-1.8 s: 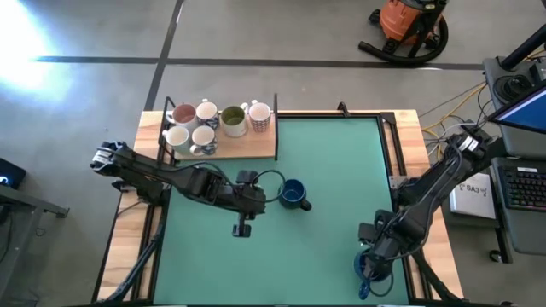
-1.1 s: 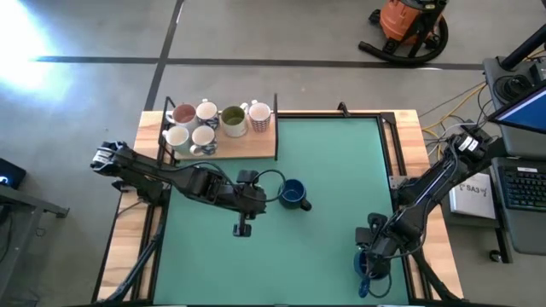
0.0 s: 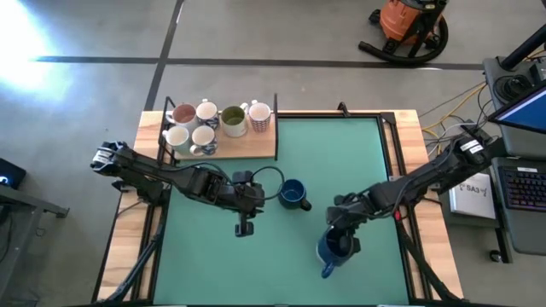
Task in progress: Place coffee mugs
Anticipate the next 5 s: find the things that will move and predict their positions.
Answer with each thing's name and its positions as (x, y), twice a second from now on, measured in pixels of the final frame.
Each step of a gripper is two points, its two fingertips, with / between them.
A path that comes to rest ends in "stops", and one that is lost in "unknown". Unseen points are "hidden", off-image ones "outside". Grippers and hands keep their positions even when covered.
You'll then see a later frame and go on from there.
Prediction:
dark teal mug: (293, 194) (293, 194) (293, 194) (293, 194) (293, 194) (293, 194) (293, 194) (293, 194) (292, 194) (284, 189) (269, 176)
glossy blue mug: (333, 251) (322, 250) (313, 249) (311, 246) (309, 244) stops
robot's left gripper: (263, 207)/(263, 210) (263, 207)/(263, 210) (261, 204)/(262, 208) (261, 198)/(261, 201) (261, 194)/(262, 197) (272, 200)/(271, 204) (281, 198)/(280, 205) (289, 196)/(286, 203) (289, 199)/(288, 201) (280, 200)/(280, 200) (265, 191)/(265, 191)
robot's right gripper: (333, 234)/(333, 234) (324, 232)/(324, 232) (306, 231)/(306, 230) (301, 230)/(301, 229) (304, 230)/(303, 223) (315, 217)/(314, 210) (321, 215)/(321, 209) (328, 213)/(328, 207) stops

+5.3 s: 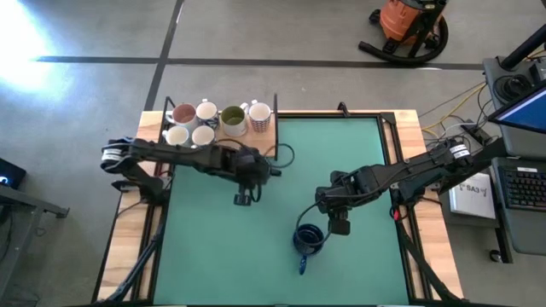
dark teal mug: (261, 167) (254, 149) (257, 138) (263, 138) stops
robot's left gripper: (259, 180)/(259, 180) (254, 160)/(255, 160) (258, 148)/(258, 149) (264, 147)/(264, 147) (265, 149)/(265, 149) (266, 149)/(266, 150) (268, 149)/(268, 150) (264, 144)/(266, 149) (263, 143)/(265, 148) (264, 190)/(264, 195) (259, 211)/(260, 217)
robot's right gripper: (329, 212)/(329, 206) (328, 212)/(329, 206) (328, 212)/(329, 206) (328, 212)/(329, 206) (328, 212)/(329, 206) (328, 212)/(329, 206) (329, 212)/(329, 206) (329, 212)/(329, 206) (328, 213)/(328, 207) (323, 227)/(324, 221) (317, 231)/(319, 225)

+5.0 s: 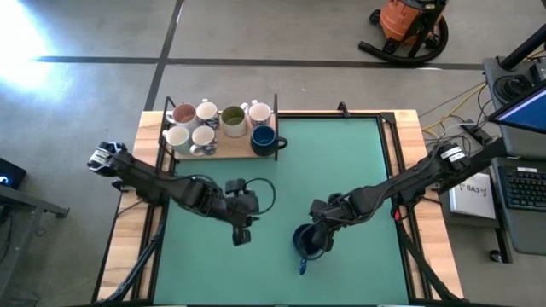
glossy blue mug: (308, 242) (308, 243) (292, 224) (278, 206) (269, 199) (267, 196) (267, 194) (266, 194) stops
robot's left gripper: (259, 211)/(260, 217) (255, 220)/(256, 226) (249, 213)/(250, 219) (248, 206)/(250, 211) (246, 204)/(248, 210) (244, 206)/(246, 212) (245, 209)/(246, 215) (246, 210)/(247, 216) (257, 211)/(256, 216) (261, 197)/(259, 202) (260, 198)/(259, 202)
robot's right gripper: (317, 231)/(319, 225) (311, 227)/(311, 226) (297, 206)/(298, 206) (284, 191)/(284, 190) (273, 184)/(273, 184) (270, 181)/(270, 180) (270, 178)/(271, 177) (269, 179)/(270, 176) (289, 184)/(291, 177) (299, 183)/(301, 176) (301, 184)/(303, 177)

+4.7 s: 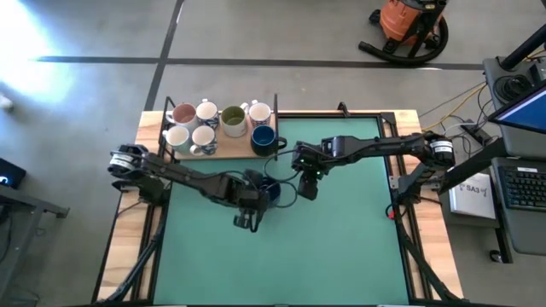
glossy blue mug: (266, 194) (260, 192) (253, 188) (248, 174) (243, 159) (239, 149) (236, 142) stops
robot's left gripper: (261, 198)/(259, 203) (259, 200)/(258, 202) (250, 200)/(250, 200) (242, 183)/(242, 184) (237, 168)/(237, 169) (238, 158)/(238, 159) (238, 154)/(238, 155) (238, 153)/(238, 156) (236, 149)/(237, 153) (236, 146)/(236, 150) (221, 146)/(223, 149)
robot's right gripper: (300, 184)/(302, 177) (302, 184)/(304, 178) (302, 184)/(304, 178) (303, 184)/(304, 178) (304, 184)/(305, 178) (304, 184)/(305, 178) (304, 184)/(305, 178) (304, 184)/(305, 178) (304, 184)/(305, 178) (307, 184)/(308, 178) (313, 180)/(313, 174)

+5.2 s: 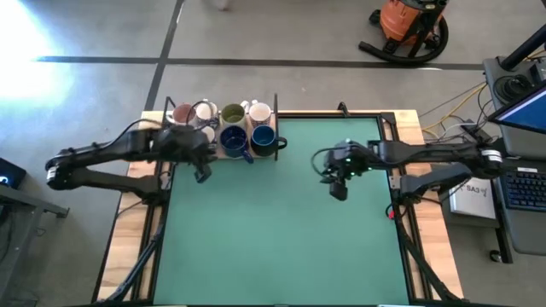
robot's left gripper: (216, 152)/(218, 155) (223, 165)/(224, 169) (227, 170)/(228, 174) (228, 171)/(229, 175) (234, 176)/(234, 179) (231, 179)/(231, 183) (227, 178)/(228, 182) (219, 168)/(220, 171) (214, 163)/(216, 167) stops
robot's right gripper: (320, 181)/(320, 175) (333, 176)/(334, 171) (336, 172)/(338, 167) (339, 164)/(341, 160) stops

